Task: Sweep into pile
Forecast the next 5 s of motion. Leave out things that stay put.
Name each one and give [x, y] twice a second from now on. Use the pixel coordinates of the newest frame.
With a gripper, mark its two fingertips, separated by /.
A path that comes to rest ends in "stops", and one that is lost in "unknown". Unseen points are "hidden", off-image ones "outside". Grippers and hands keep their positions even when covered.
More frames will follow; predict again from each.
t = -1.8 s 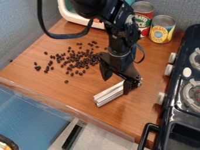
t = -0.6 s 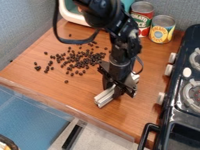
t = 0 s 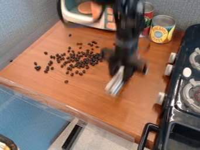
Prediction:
silver aluminum bar: [121, 75] [129, 49] [140, 57] [136, 52] [133, 50] [129, 51] [116, 54] [103, 55] [92, 57] [89, 51] [98, 42]
dark coffee beans: [76, 60] [76, 60] [76, 60] [76, 60] [76, 60] [76, 60] [75, 60] [74, 60] [71, 61] [70, 62] [70, 62]
black robot gripper: [114, 76]/[125, 81] [122, 55]/[136, 54] [136, 66]/[147, 63] [134, 59]/[144, 56] [132, 55]/[142, 51] [128, 57]/[138, 53] [116, 61]/[125, 55] [102, 62]/[111, 57] [91, 65]/[100, 59] [88, 60]/[97, 54] [98, 52]/[107, 45]

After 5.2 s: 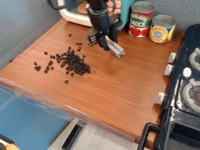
silver aluminum bar: [107, 41] [114, 41] [110, 39] [102, 41] [95, 47] [87, 54] [82, 55] [85, 51] [97, 36] [92, 34] [90, 32]
dark coffee beans: [70, 62] [70, 62] [70, 62] [70, 62] [69, 62] [69, 63] [66, 64] stops
black robot gripper: [107, 50]/[115, 44] [115, 47]/[122, 41] [110, 45]/[117, 39] [103, 48]/[110, 42] [96, 54]/[104, 47] [88, 61]/[96, 54] [84, 63]/[91, 56] [87, 58]/[94, 50] [98, 42]/[106, 34] [94, 40]/[99, 33] [92, 38]/[97, 31]

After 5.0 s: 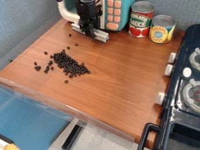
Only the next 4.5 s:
silver aluminum bar: [90, 32] [90, 33] [89, 34] [77, 38] [71, 44] [72, 50] [73, 46] [83, 33] [102, 38] [111, 46]
black robot gripper: [92, 38]/[97, 31] [92, 38]/[97, 32] [91, 41]/[96, 34] [79, 45]/[85, 38] [73, 52]/[79, 45] [74, 58]/[81, 50] [76, 54]/[82, 46] [85, 42]/[92, 35] [98, 44]/[108, 41] [105, 52]/[117, 52]

